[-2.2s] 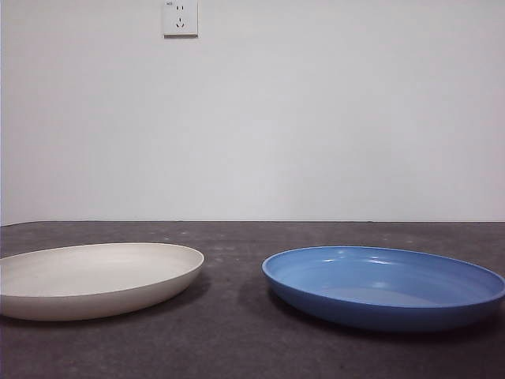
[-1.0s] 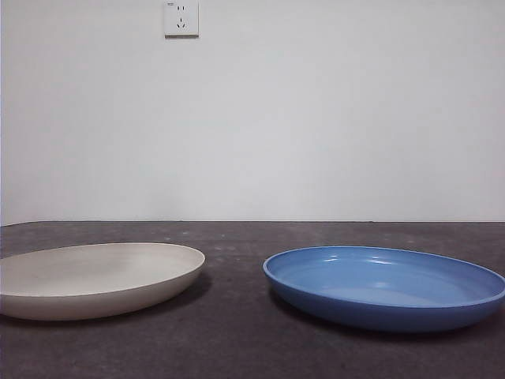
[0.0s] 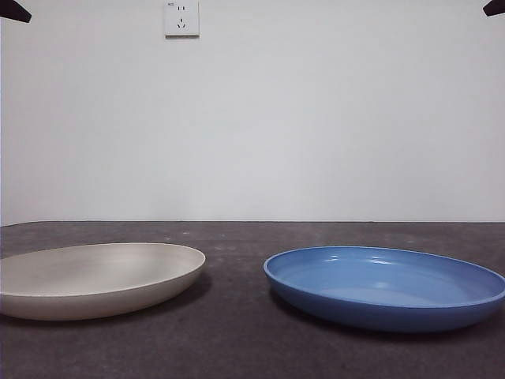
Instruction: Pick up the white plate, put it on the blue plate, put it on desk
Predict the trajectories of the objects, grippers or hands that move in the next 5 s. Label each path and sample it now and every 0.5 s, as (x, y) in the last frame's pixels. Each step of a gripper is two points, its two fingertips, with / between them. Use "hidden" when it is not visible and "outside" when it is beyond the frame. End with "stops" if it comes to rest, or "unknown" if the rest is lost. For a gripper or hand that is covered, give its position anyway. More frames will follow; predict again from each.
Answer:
white plate: (94, 281) (94, 281) (94, 281) (94, 281) (94, 281) (94, 281) (96, 281) (110, 266) (151, 202) (249, 174) (347, 199)
left gripper: (30, 18)/(0, 39) (50, 37)/(0, 70) (61, 116)/(0, 154) (68, 193)/(0, 231) (71, 219)/(0, 257) (66, 237)/(0, 271) (55, 257)/(0, 282) (36, 262)/(8, 269) (76, 191)/(54, 190) (165, 161)/(147, 166) (249, 185)/(235, 192)
right gripper: (484, 12)/(503, 36) (481, 13)/(503, 36) (479, 15)/(503, 38) (480, 16)/(503, 39) (480, 16)/(503, 39) (480, 16)/(503, 40) (481, 17)/(503, 40) (485, 13)/(503, 37) (500, 3)/(503, 28) outside outside

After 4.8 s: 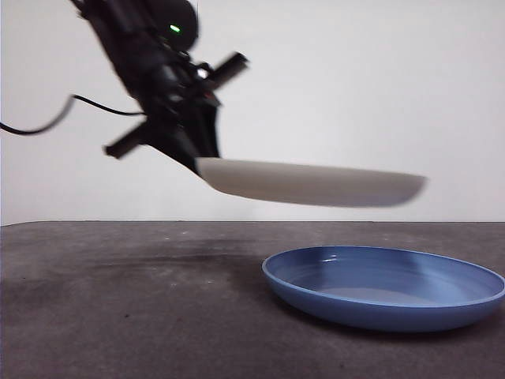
white plate: (311, 182) (391, 220) (388, 253) (379, 271) stops
left gripper: (219, 170)/(202, 177) (286, 204)/(273, 211) (293, 227)/(269, 237) (319, 213)/(260, 242) (328, 163)/(255, 205) outside outside outside outside outside outside
right gripper: outside outside outside outside outside outside outside outside (476, 30)/(503, 67) (446, 98)/(503, 136) (427, 186)/(503, 221)

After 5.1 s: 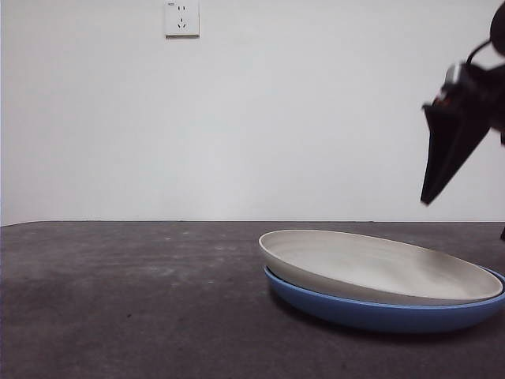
white plate: (379, 271) (379, 271) (376, 271) (367, 269) (331, 235) (254, 233) (222, 254) (226, 267) (230, 269) stops
blue plate: (385, 290) (385, 290) (382, 290) (372, 287) (336, 253) (260, 251) (228, 271) (231, 284) (235, 286) stops
right gripper: (425, 204)/(502, 238) (411, 240)/(479, 271) (431, 262)/(470, 270) (450, 273)/(470, 269) (416, 241)/(436, 236) (347, 237)/(366, 234) (318, 255)/(336, 253) (319, 268)/(337, 264) (320, 228)/(381, 242) (381, 64)/(465, 101) outside

